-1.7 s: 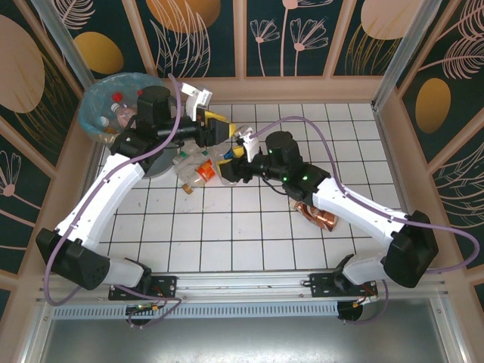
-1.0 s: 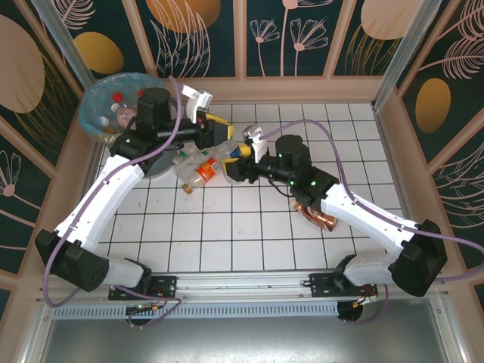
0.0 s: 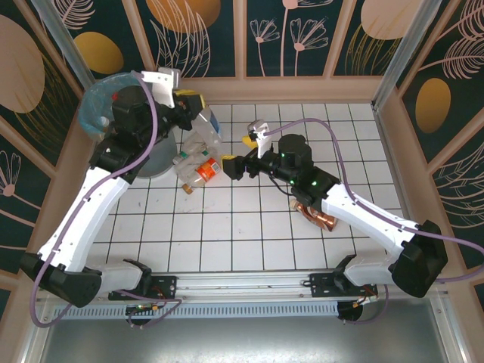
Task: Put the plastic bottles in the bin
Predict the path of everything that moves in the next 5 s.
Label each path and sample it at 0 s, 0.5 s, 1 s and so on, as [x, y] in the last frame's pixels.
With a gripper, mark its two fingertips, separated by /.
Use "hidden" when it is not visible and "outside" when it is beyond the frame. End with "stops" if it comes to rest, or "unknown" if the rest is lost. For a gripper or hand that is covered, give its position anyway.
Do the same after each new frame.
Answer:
clear bottle with blue label: [204, 123] [164, 105] [142, 100] [144, 107] [148, 112] [156, 119] [163, 122] [163, 122] hidden hidden hidden
bottle with orange label: [202, 175] [202, 175] [202, 175] [202, 175] [207, 179] [229, 195] [267, 216] [294, 225] [305, 225] stops
brown coffee bottle: [315, 215] [315, 215] [315, 215] [315, 215] [315, 215] [315, 215] [316, 214] [318, 214] hidden hidden [330, 190]
clear bottle with green and white label: [194, 162] [194, 162] [194, 162] [194, 162] [198, 164] [208, 168] [216, 169] stops
grey bin with blue liner: [130, 125] [130, 125] [130, 125] [131, 125] [136, 127] [144, 131] [147, 135] stops
robot's left gripper: [193, 93]/[198, 94] [126, 55]/[133, 54] [118, 74]/[123, 73] [136, 95]/[141, 94] [134, 89]/[139, 88] [138, 108]/[144, 107] [112, 84]/[129, 81] [127, 82]/[145, 81] [160, 97]/[176, 100] stops
robot's right gripper: [222, 157]/[242, 140] [223, 156]/[243, 140] [223, 156]/[243, 140] [221, 159]/[241, 143] [218, 164]/[238, 148] [215, 167]/[235, 150] [221, 164]/[244, 151] [268, 187]/[293, 190] [288, 214]/[314, 219] [288, 212]/[316, 216] [297, 219]/[322, 233]

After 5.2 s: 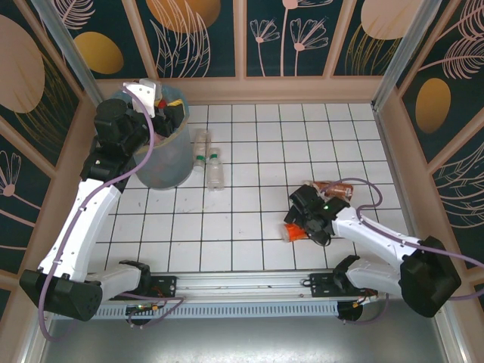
bottle with orange label: [303, 230] [294, 215] [284, 200] [270, 179] [240, 151] [224, 149] [217, 134] [193, 109] [156, 101] [152, 102] [150, 109]
brown coffee bottle: [330, 190] [329, 182] [329, 174] [328, 168] [330, 172] [330, 180] [330, 184] hidden [329, 180] [328, 182] [328, 187]
robot's left gripper: [161, 95]/[179, 101] [158, 95]/[178, 101] [160, 93]/[180, 97] [187, 95]/[202, 99] [215, 108]/[223, 114] [218, 116]/[222, 121] [216, 111]/[219, 115] [158, 64]/[169, 65] [136, 74]/[145, 72] [130, 82]/[138, 78] [127, 87]/[135, 83]
robot's right gripper: [293, 220]/[316, 234] [286, 216]/[306, 228] [286, 215]/[299, 221] [264, 181]/[276, 181] [232, 153]/[241, 146] [221, 153]/[227, 144] [218, 153]/[234, 137] [233, 139]/[256, 127] [235, 140]/[259, 129] stops

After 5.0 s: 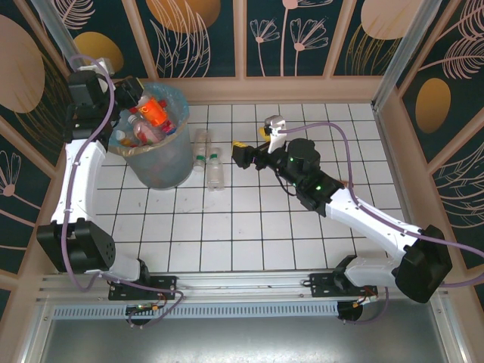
bottle with orange label: [150, 109] [150, 110] [144, 118] [134, 131] stops
brown coffee bottle: [328, 187] [330, 183] [331, 182] [331, 185] hidden [330, 183] [325, 192] [306, 198] [294, 196] [274, 178] [226, 144]
robot's left gripper: [127, 87]/[136, 83] [135, 89]/[145, 86] [118, 98]/[134, 90] [98, 96]/[119, 87] [116, 113]/[132, 107] [120, 111]/[137, 105] [141, 99]/[158, 98] [146, 98]/[163, 97] [146, 98]/[164, 97] [167, 96]/[182, 96] [188, 101]/[196, 106]
robot's right gripper: [234, 143]/[259, 131] [233, 145]/[257, 133] [233, 145]/[258, 134] [231, 146]/[256, 135] [243, 135]/[270, 129] [317, 156]/[343, 162] [318, 177]/[342, 186] [297, 190]/[322, 198] [288, 200]/[302, 204] [269, 179]/[280, 180] [222, 148]/[228, 141]

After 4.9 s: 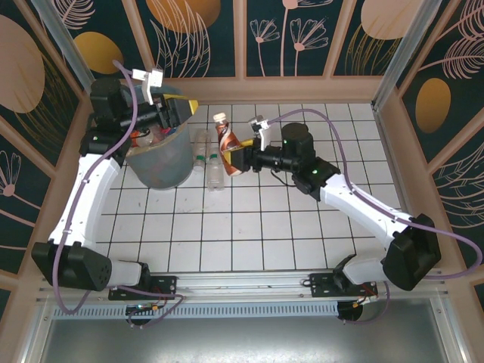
brown coffee bottle: [228, 145] [217, 139] [205, 133] [192, 111] [144, 104] [141, 112] [138, 111] [144, 113] [148, 116] stops
robot's left gripper: [187, 99]/[196, 102] [190, 106]/[196, 114] [194, 110]/[196, 113] [175, 74]/[180, 75] [117, 77]/[122, 74] [113, 90]/[122, 82] [101, 88]/[113, 80] [123, 96]/[132, 90] [138, 102]/[147, 97] [143, 95]/[153, 91] [147, 103]/[157, 100]
robot's right gripper: [227, 153]/[235, 148] [206, 151]/[211, 141] [199, 156]/[204, 143] [207, 142]/[220, 128] [211, 145]/[226, 131] [213, 147]/[228, 133] [207, 150]/[223, 135] [197, 154]/[213, 139] [194, 161]/[209, 144] [205, 149]/[223, 139] [212, 149]/[231, 143]

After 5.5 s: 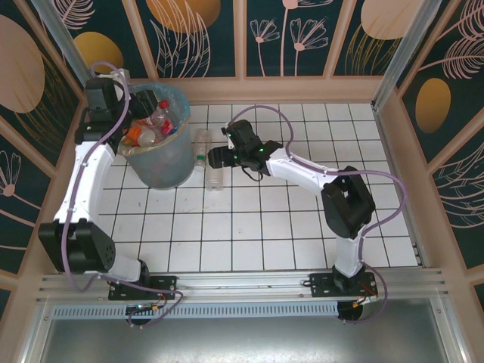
clear bottle with green and white label: [216, 169] [216, 170] [220, 171] [224, 167] [222, 157] [220, 148] [216, 147] [214, 148] [193, 102] [180, 103] [167, 105]
robot's left gripper: [137, 100]/[151, 96] [131, 98]/[150, 98] [128, 95]/[148, 95] [131, 93]/[150, 93] [175, 99]/[188, 105] [191, 102]/[199, 117] [206, 112]/[209, 124] [209, 115]/[211, 123] [172, 70]/[181, 72] [140, 69]/[153, 68] [150, 78]/[161, 76]
robot's right gripper: [213, 158]/[233, 154] [202, 173]/[225, 170] [211, 181]/[229, 179] [225, 183]/[239, 180] [220, 176]/[229, 168] [216, 167]/[222, 154] [213, 169]/[217, 155] [210, 169]/[215, 153] [213, 154]/[231, 136] [218, 150]/[239, 133] [219, 153]/[240, 137]

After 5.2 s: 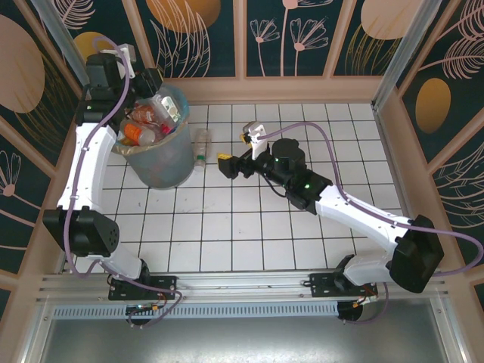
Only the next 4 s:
clear bottle with green and white label: [162, 105] [158, 107] [154, 113] [153, 123] [163, 121] [167, 120] [171, 114] [167, 115] [161, 116]
robot's left gripper: [145, 78]/[155, 75] [139, 78]/[148, 75] [124, 79]/[135, 75] [136, 97]/[147, 97] [152, 96]/[167, 96] [142, 82]/[163, 79] [156, 83]/[166, 82] [163, 93]/[168, 93] [155, 93]/[162, 92]
robot's right gripper: [219, 155]/[240, 138] [217, 155]/[238, 139] [216, 155]/[238, 139] [215, 157]/[236, 141] [213, 157]/[234, 141] [213, 158]/[234, 143] [210, 158]/[231, 143] [208, 161]/[228, 146] [203, 157]/[225, 144]

